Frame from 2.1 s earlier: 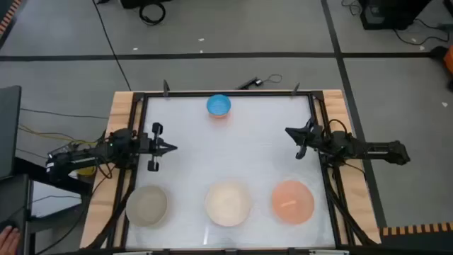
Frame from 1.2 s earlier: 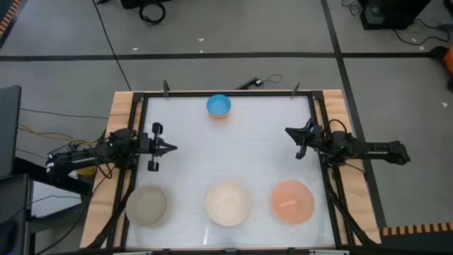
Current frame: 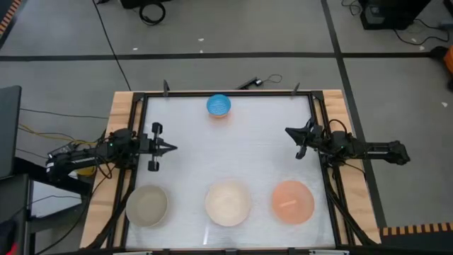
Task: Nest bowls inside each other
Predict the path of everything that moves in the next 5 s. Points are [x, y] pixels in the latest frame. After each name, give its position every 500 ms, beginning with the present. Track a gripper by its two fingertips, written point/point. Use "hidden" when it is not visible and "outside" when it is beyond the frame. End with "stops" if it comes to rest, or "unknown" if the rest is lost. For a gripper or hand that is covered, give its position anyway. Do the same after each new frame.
orange bowl: [292, 202] [292, 202] [292, 202] [292, 202] [292, 202] [292, 202] [283, 196] [261, 181] [239, 181] [224, 199] [221, 205]
robot's left gripper: [177, 148]/[177, 148] [173, 138]/[173, 138] [183, 144]/[183, 148] [191, 156]/[190, 164] [186, 167]/[186, 175] [173, 178]/[173, 187] [180, 174]/[181, 182] [195, 163]/[196, 171] [198, 156]/[200, 164] [176, 172]/[178, 180] [162, 180]/[162, 188]
robot's right gripper: [285, 129]/[285, 129] [306, 107]/[306, 107] [275, 151]/[275, 150] [282, 171]/[284, 164] [284, 178]/[287, 170] [290, 184]/[292, 176] [293, 184]/[295, 176] [267, 167]/[267, 166] [237, 163]/[237, 163] [222, 182]/[221, 175] [232, 170]/[232, 159]

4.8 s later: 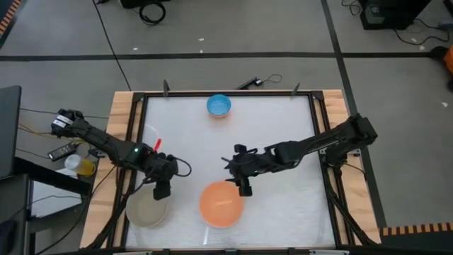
grey-beige bowl: [147, 206] [147, 206] [154, 205] [181, 189] [205, 196] [218, 203] stops
small blue bowl: [219, 106] [219, 106] [219, 106] [219, 106] [219, 106] [219, 106] [219, 106] [219, 106] [219, 106] [227, 104] [225, 133]
robot's left gripper: [171, 180]/[171, 188] [155, 179]/[155, 187] [157, 186]/[157, 187] [179, 170]/[179, 170] [211, 170]/[211, 170] [220, 180]/[220, 184] [210, 166]/[211, 178] [196, 149]/[199, 159] [194, 149]/[198, 158] [194, 145]/[198, 154] [190, 141]/[195, 150]
robot's right gripper: [226, 180]/[225, 169] [237, 166]/[238, 155] [239, 164]/[240, 153] [239, 164]/[241, 153] [251, 153]/[254, 142] [254, 148]/[257, 138] [236, 119]/[240, 110] [232, 112]/[231, 104] [227, 116]/[225, 109] [228, 114]/[228, 114] [229, 136]/[228, 136]

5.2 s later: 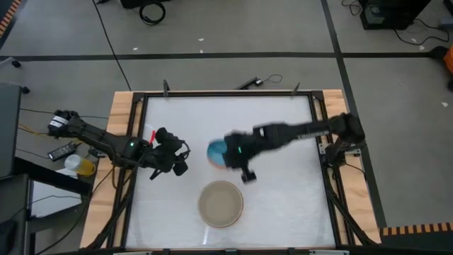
small blue bowl: [220, 153] [220, 188] [219, 199] stops
robot's left gripper: [186, 141]/[191, 150] [185, 146]/[190, 154] [185, 145]/[190, 154] [186, 146]/[191, 155] [200, 134]/[202, 141] [181, 122]/[182, 129] [171, 127]/[172, 134] [173, 130]/[174, 136] [176, 135]/[177, 141] stops
robot's right gripper: [227, 167]/[227, 167] [229, 210]/[229, 210] [230, 214]/[225, 206] [247, 165]/[248, 155] [265, 143]/[266, 135] [276, 139]/[276, 133] [278, 141]/[278, 136] [282, 142]/[282, 137] [282, 137]/[283, 132] [303, 108]/[307, 108] [296, 113]/[299, 111]

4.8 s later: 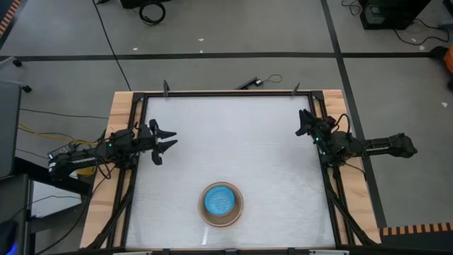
robot's right gripper: [300, 110]/[304, 109] [292, 117]/[296, 114] [279, 143]/[280, 137] stops

